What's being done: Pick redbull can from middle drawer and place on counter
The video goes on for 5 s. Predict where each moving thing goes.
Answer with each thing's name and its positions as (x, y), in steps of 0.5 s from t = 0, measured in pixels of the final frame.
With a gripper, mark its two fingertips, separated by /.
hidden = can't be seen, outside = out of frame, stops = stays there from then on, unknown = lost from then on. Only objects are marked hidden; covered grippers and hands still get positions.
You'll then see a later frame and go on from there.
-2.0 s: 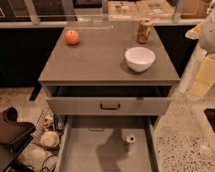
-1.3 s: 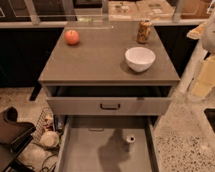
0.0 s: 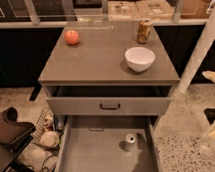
robot gripper: (203, 73)/(207, 136) (202, 85)/(204, 146) (202, 88)/(203, 150) (198, 98)/(197, 154) (196, 111)/(191, 161) (191, 118)/(185, 165) (188, 122)/(180, 167) (188, 124)/(176, 168) (181, 125)/(171, 169) (171, 128)/(162, 171) (161, 131)/(152, 171)

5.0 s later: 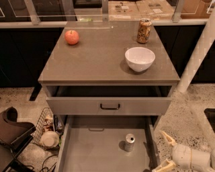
robot gripper: (161, 131)/(152, 171) (152, 132)/(144, 171) (146, 130)/(138, 168) (141, 127)/(133, 164) (135, 124)/(127, 158) (133, 125)/(126, 155) (128, 130)/(123, 148) (126, 133)/(123, 144) (126, 134)/(123, 143) (125, 134)/(122, 144) (122, 135)/(120, 145)

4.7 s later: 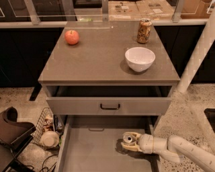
silver Red Bull can: (127, 143) (126, 145) (124, 147) (121, 148) (118, 147) (114, 137) (111, 128) (107, 120) (102, 113) (96, 106) (92, 92)
robot gripper: (124, 134)/(121, 144) (122, 136)/(120, 146) (119, 137)/(117, 148) (115, 137)/(114, 150) (111, 135)/(110, 149) (107, 126)/(106, 140) (103, 116)/(102, 130) (98, 107)/(97, 122) (92, 100)/(91, 115) (86, 93)/(84, 107) (83, 78)/(80, 92)

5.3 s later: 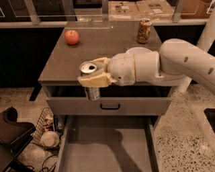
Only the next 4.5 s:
silver Red Bull can: (90, 81) (89, 64) (89, 49) (83, 44) (78, 43) (73, 46) (72, 48) (70, 50) (69, 50) (68, 50)
robot gripper: (82, 65)/(78, 79) (82, 48)/(77, 59) (81, 34)/(77, 44) (76, 29)/(72, 38) (71, 30)/(67, 38) (66, 32)/(62, 41) (65, 35)/(61, 44) (63, 36)/(59, 46) (62, 36)/(58, 46) (61, 36)/(57, 46)

